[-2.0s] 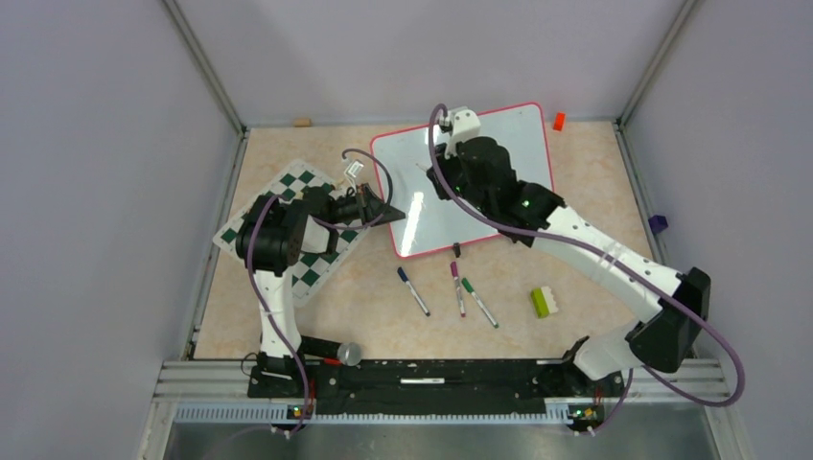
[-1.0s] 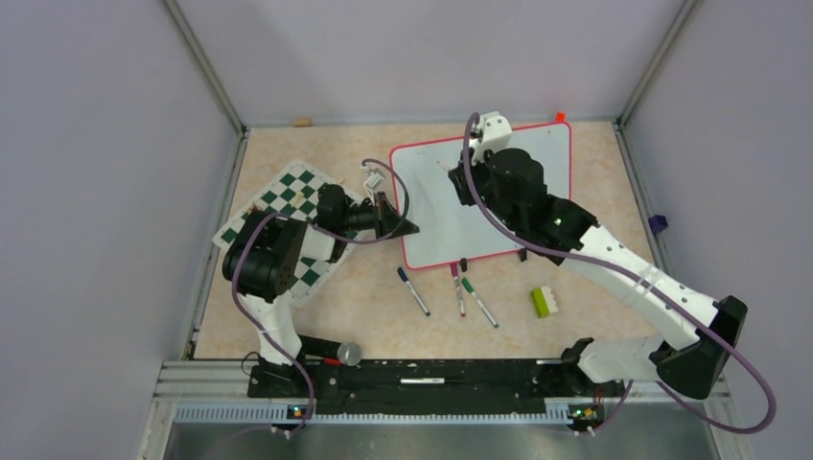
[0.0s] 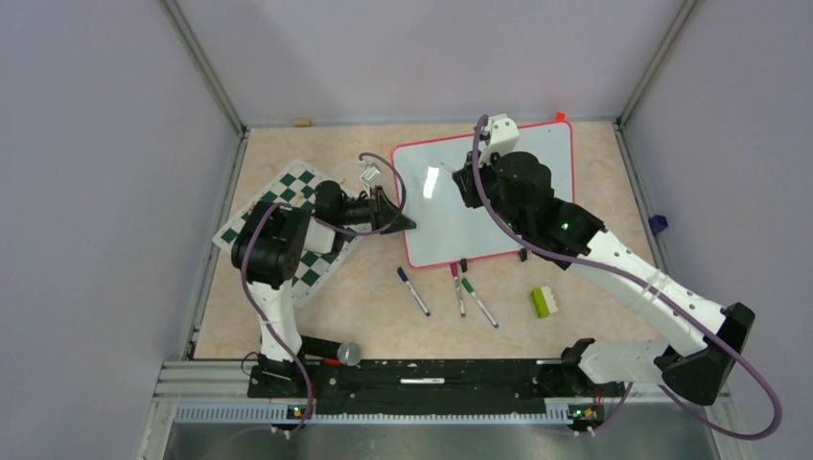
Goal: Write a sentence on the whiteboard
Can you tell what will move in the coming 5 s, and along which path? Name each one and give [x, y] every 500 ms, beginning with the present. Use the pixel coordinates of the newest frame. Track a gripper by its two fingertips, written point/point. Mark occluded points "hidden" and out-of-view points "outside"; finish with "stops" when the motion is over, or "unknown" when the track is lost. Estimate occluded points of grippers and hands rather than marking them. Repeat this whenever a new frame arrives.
red-ink marker: [459, 174] [459, 174] [460, 174] [460, 174] [460, 177] [462, 179] [464, 182] [464, 186] [465, 188] [466, 189] [465, 183]
robot's left gripper: [414, 220]/[415, 223] [411, 213]/[412, 216] [412, 204]/[413, 208] [413, 205]/[413, 205] [415, 209]/[415, 209] [419, 208]/[419, 208] stops
robot's right gripper: [456, 173]/[459, 172] [456, 173]/[459, 172] [459, 171]/[462, 170] [459, 174]/[463, 173] [459, 175]/[462, 174] [461, 178]/[464, 177] [463, 180]/[466, 179] stops

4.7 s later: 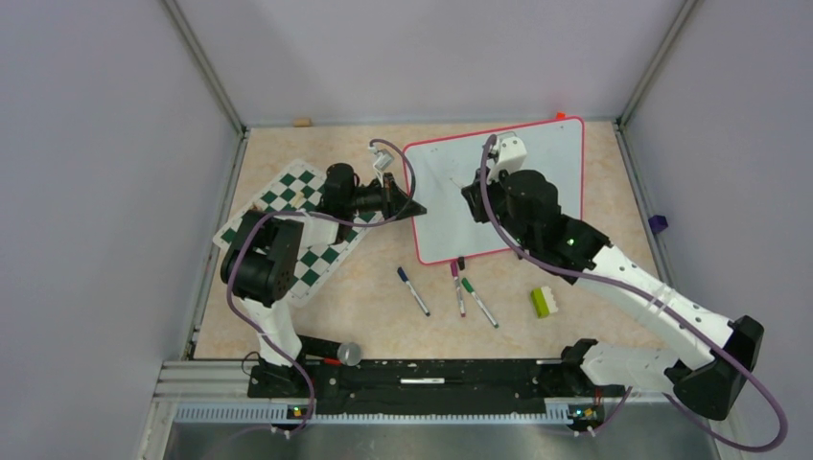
robot's right gripper: [465, 188]/[468, 187] [460, 170]/[463, 169] [447, 162]/[450, 161] [433, 162]/[435, 161] [429, 164]/[432, 163] [430, 162]/[433, 161] [431, 157]/[434, 157] [433, 160]/[436, 159] [440, 170]/[443, 169] [444, 159]/[447, 159] [445, 157]/[448, 157]

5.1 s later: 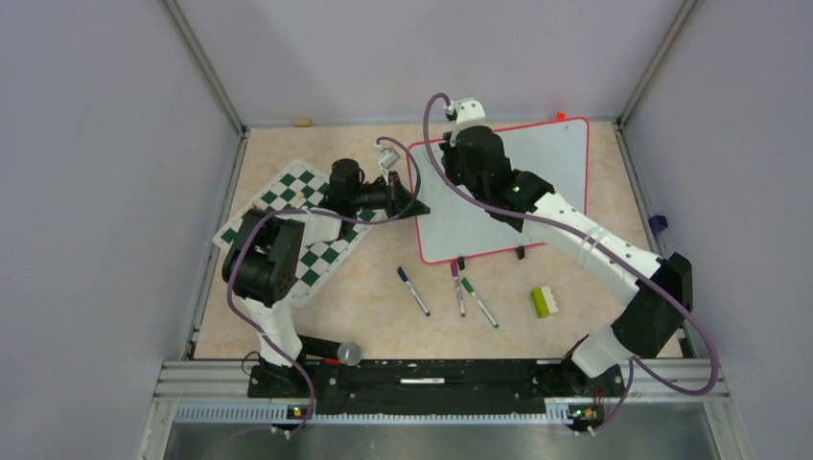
robot's right gripper: [445, 158]/[448, 157] [444, 160]/[447, 160] [441, 170]/[444, 169] [445, 178]/[447, 177] [446, 181]/[448, 180] [453, 174]/[456, 173] [452, 173]/[455, 172] [453, 169]/[456, 168] [451, 168]/[453, 167] [448, 173]/[450, 173] [453, 178]/[456, 177]

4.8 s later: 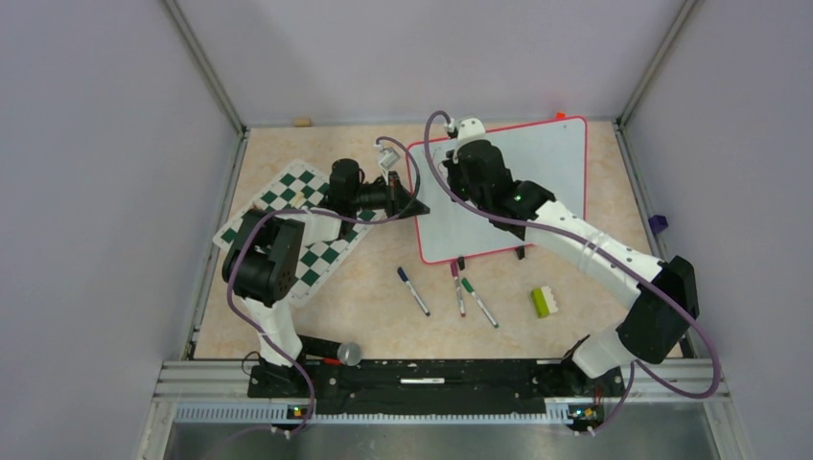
robot's right gripper: [451, 178]/[453, 177] [454, 177]/[457, 176] [455, 170]/[458, 170] [453, 169]/[456, 169] [464, 159]/[467, 158] [464, 159]/[467, 159] [464, 164]/[467, 164] [463, 165]/[466, 165] [462, 167]/[465, 167] stops

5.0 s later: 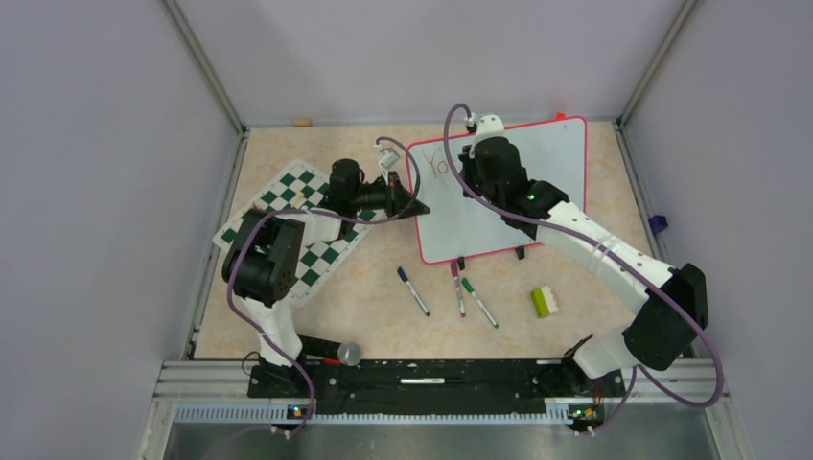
robot's right gripper: [463, 173]/[466, 173] [466, 173]/[468, 173] [467, 169]/[470, 168] [466, 165]/[469, 164] [467, 168]/[470, 167] [470, 176]/[473, 176] [471, 163]/[474, 163] [470, 152]/[473, 152] [470, 153]/[473, 153] [472, 155]/[475, 155] [480, 155]/[483, 155]

